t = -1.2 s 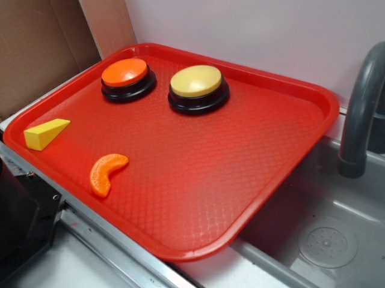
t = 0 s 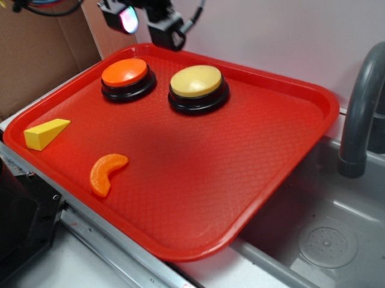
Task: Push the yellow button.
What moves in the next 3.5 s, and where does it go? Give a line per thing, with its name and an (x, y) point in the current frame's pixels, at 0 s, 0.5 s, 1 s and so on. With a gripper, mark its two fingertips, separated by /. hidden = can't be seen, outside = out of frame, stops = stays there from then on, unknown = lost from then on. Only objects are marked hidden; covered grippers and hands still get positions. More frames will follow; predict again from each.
robot's right gripper: (138, 40)/(174, 54) (174, 77)/(209, 92) (179, 79)/(213, 92) (166, 65)/(200, 80) (137, 14)/(174, 27) (130, 12)/(165, 27) (123, 15)/(158, 31) (118, 20)/(153, 37)

